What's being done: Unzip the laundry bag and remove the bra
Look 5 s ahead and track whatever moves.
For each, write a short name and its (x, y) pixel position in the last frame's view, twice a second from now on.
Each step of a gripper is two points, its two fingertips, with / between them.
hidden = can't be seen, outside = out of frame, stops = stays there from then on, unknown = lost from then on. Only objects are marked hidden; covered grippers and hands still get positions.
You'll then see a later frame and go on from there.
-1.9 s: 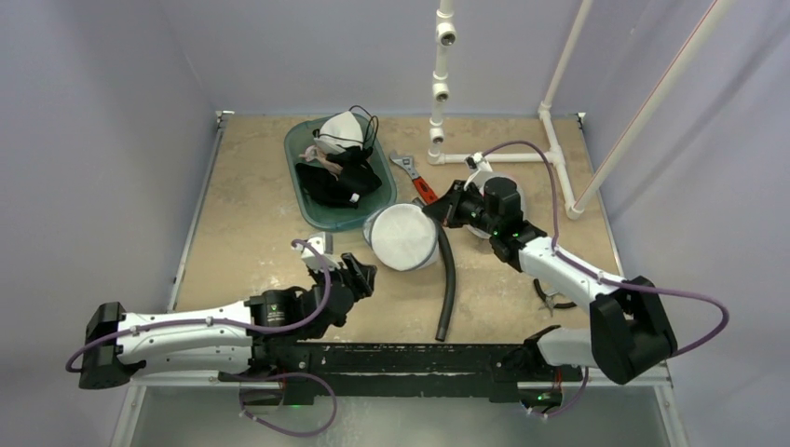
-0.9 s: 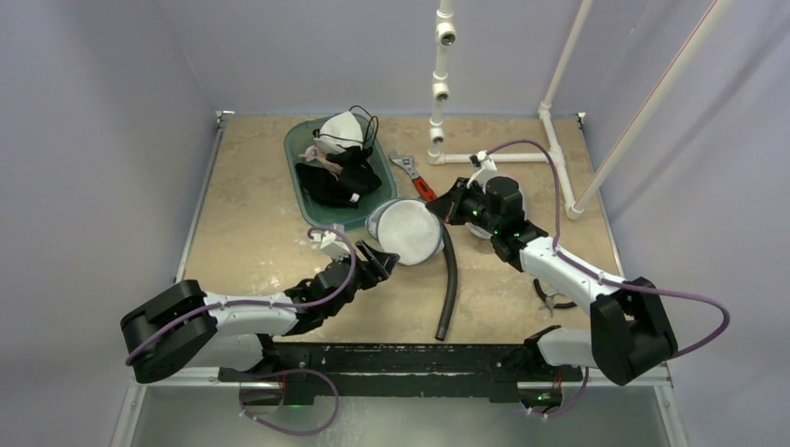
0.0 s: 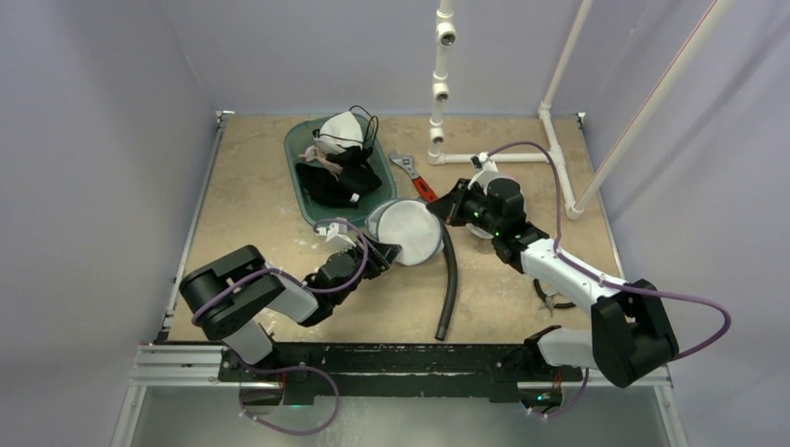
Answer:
white mesh laundry bag with grey zipper: (406, 231) (407, 231) (408, 227) (404, 210) (406, 242) (393, 258) (380, 273) (377, 278) (377, 278) (384, 276) (392, 273)
robot's left gripper: (389, 250)/(400, 245) (394, 248)/(400, 246) (398, 242)/(399, 242) (403, 192)/(404, 192) (369, 269)/(371, 268) (352, 291)/(354, 290) (337, 285)/(351, 282) (340, 277)/(352, 275) (338, 282)/(349, 279) (337, 287)/(348, 284) (346, 287)/(356, 284)
robot's right gripper: (429, 204)/(429, 204) (429, 204)/(429, 204) (430, 205)/(455, 205) (457, 198)/(484, 199) (458, 218)/(484, 219) (433, 249)/(452, 244) (416, 262)/(436, 254) (390, 269)/(413, 256) (391, 271)/(411, 261) (404, 269)/(423, 263) (414, 265)/(426, 262)

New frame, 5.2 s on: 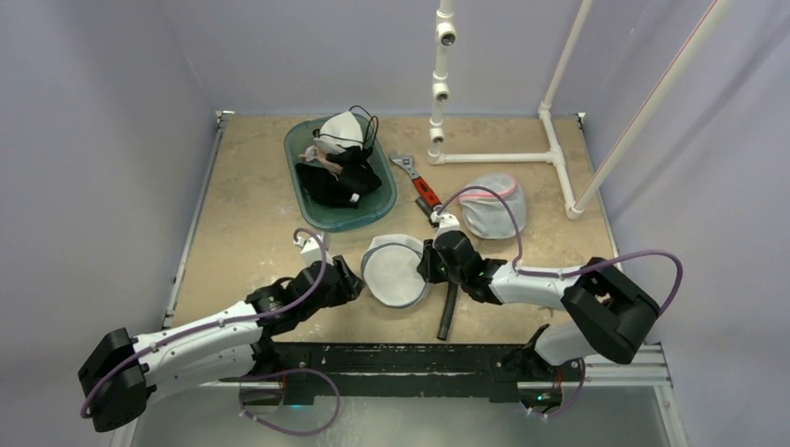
white mesh laundry bag with grey zipper: (395, 272) (400, 272) (405, 272) (407, 272) (406, 272) (406, 272) (406, 273) (378, 253) (341, 226) (299, 200) (245, 193)
robot's left gripper: (351, 285)/(363, 282) (357, 285)/(372, 281) (370, 281)/(382, 278) (368, 274)/(377, 271) (373, 282)/(384, 279) (379, 281)/(388, 278) (387, 278)/(391, 277) (390, 272)/(391, 271) (360, 232)/(362, 232) (296, 203)/(298, 202) (227, 181)/(229, 179)
robot's right gripper: (418, 267)/(423, 266) (426, 269)/(427, 269) (425, 270)/(426, 270) (428, 267)/(428, 267) (428, 268)/(429, 268) (427, 269)/(428, 269) (426, 269)/(427, 269) (424, 260)/(438, 260) (435, 230)/(459, 225) (435, 238)/(460, 233) (432, 240)/(456, 234)

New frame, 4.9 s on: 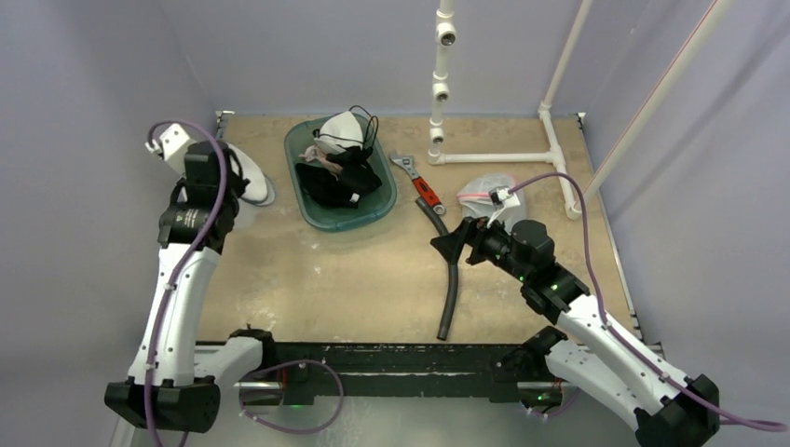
white mesh laundry bag with grey zipper: (243, 185) (255, 247) (296, 180) (342, 207) (384, 232) (410, 258) (389, 284) (373, 285) (358, 285) (354, 285) (351, 284)
robot's left gripper: (228, 180)/(230, 178) (248, 242)/(250, 241) (280, 185)/(281, 184) (318, 211)/(319, 211) (369, 213)/(370, 212) (390, 268)/(392, 269) (386, 274)/(387, 274) (355, 285)/(357, 285) (335, 289)/(337, 289) (318, 295)/(328, 291) (321, 274)/(332, 270)
robot's right gripper: (432, 239)/(456, 233) (430, 246)/(452, 239) (433, 237)/(457, 231) (453, 208)/(481, 205) (457, 211)/(486, 209) (462, 219)/(491, 215) (444, 236)/(469, 230) (437, 246)/(461, 239) (399, 288)/(414, 278) (372, 284)/(381, 277) (371, 280)/(381, 273)

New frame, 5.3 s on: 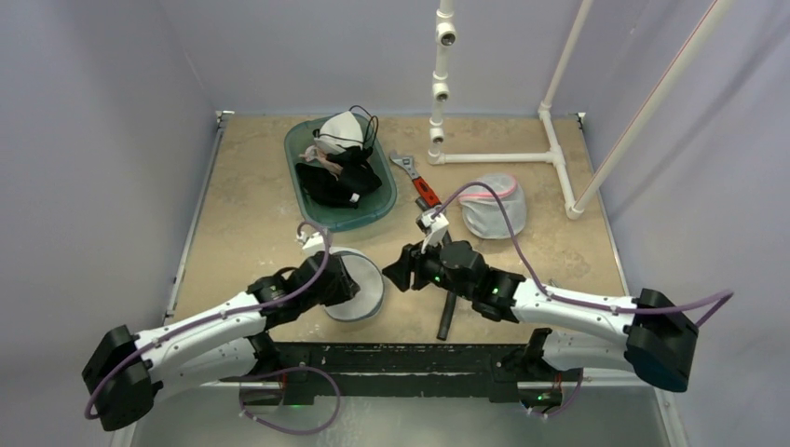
white mesh laundry bag with grey zipper: (349, 284) (342, 280) (316, 275) (300, 266) (289, 256) (283, 251) stops
white mesh laundry bag with pink zipper: (492, 206) (492, 206) (492, 206) (492, 206) (492, 206) (492, 203) (491, 196) (489, 189) (449, 220) (422, 269) (420, 282)
robot's left gripper: (349, 288)/(357, 286) (338, 291)/(345, 288) (315, 286)/(322, 281) (286, 279)/(293, 272) (285, 256)/(292, 247) (282, 255)/(302, 239) (287, 259)/(306, 244) (288, 259)/(306, 244) (270, 220)/(292, 207) (311, 229)/(331, 234) (334, 262)/(348, 265)
robot's right gripper: (383, 270)/(397, 262) (400, 282)/(415, 275) (413, 273)/(433, 266) (435, 250)/(461, 249) (460, 216)/(491, 222) (494, 184)/(519, 201) (497, 183)/(515, 198) (501, 181)/(501, 181) (467, 182)/(467, 182) (425, 255)/(425, 255) (419, 253)/(419, 253)

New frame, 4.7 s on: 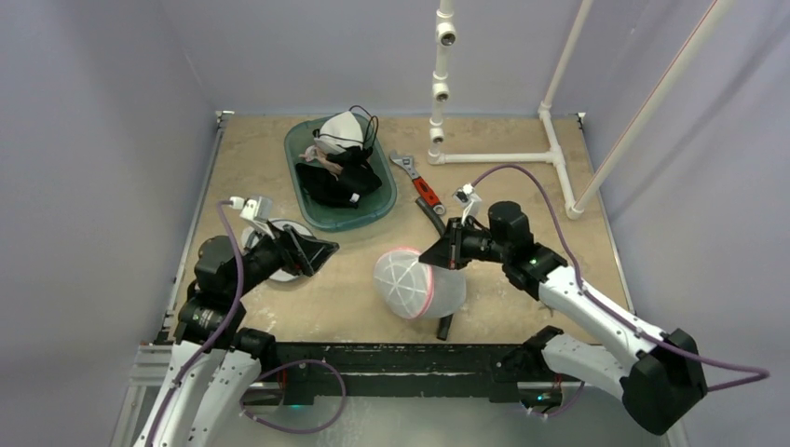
white mesh laundry bag with pink zipper: (420, 283) (420, 282) (414, 280) (412, 282) (410, 282) (393, 265) (369, 236) (366, 222) stops
robot's left gripper: (318, 237)/(337, 243) (343, 273)/(354, 274) (367, 296)/(379, 294) (371, 286)/(381, 286) (380, 286)/(381, 286) (374, 261)/(375, 261) (361, 221)/(362, 220) (358, 210)/(359, 209) stops
robot's right gripper: (420, 257)/(420, 257) (421, 253)/(421, 253) (420, 250)/(420, 250) (422, 258)/(422, 258) (422, 255)/(422, 255) (432, 227)/(446, 219) (409, 256)/(421, 246) (404, 253)/(416, 242) (396, 246)/(408, 236) stops

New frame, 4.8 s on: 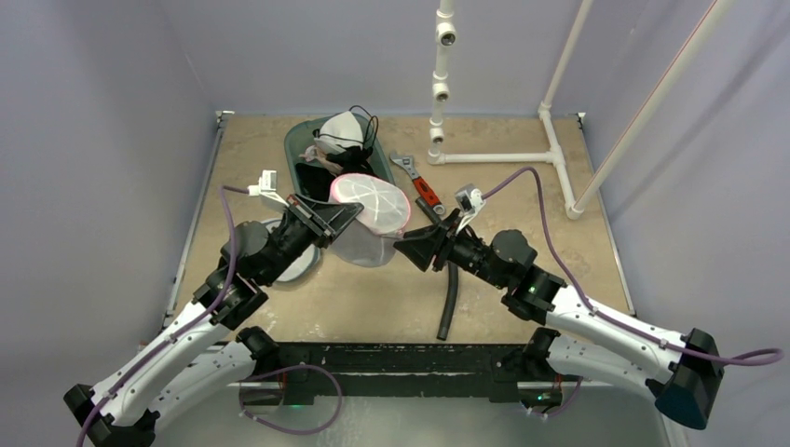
white mesh laundry bag with pink zipper: (368, 219) (369, 217) (370, 219) (371, 219) (379, 224) (437, 262) (458, 271) (459, 272) (459, 272) (459, 272) (439, 266)
black corrugated hose: (451, 265) (451, 265) (451, 265) (451, 265) (451, 265) (459, 263) (514, 269) stops
robot's left gripper: (360, 205)/(361, 204) (361, 203)/(361, 203) (362, 204)/(362, 203) (362, 204)/(362, 203) (371, 211)/(371, 211) (368, 245)/(381, 236) (388, 279)/(410, 278) (411, 265)/(437, 265) (422, 273)/(438, 256) (428, 267)/(439, 251) (431, 253)/(432, 251)
robot's right gripper: (395, 242)/(403, 234) (396, 238)/(403, 231) (397, 237)/(399, 234) (400, 235)/(400, 235) (421, 230)/(421, 230) (442, 244)/(442, 244) (440, 262)/(440, 262) (441, 263)/(441, 263) (440, 263)/(440, 263) (441, 266)/(441, 266) (439, 270)/(439, 270)

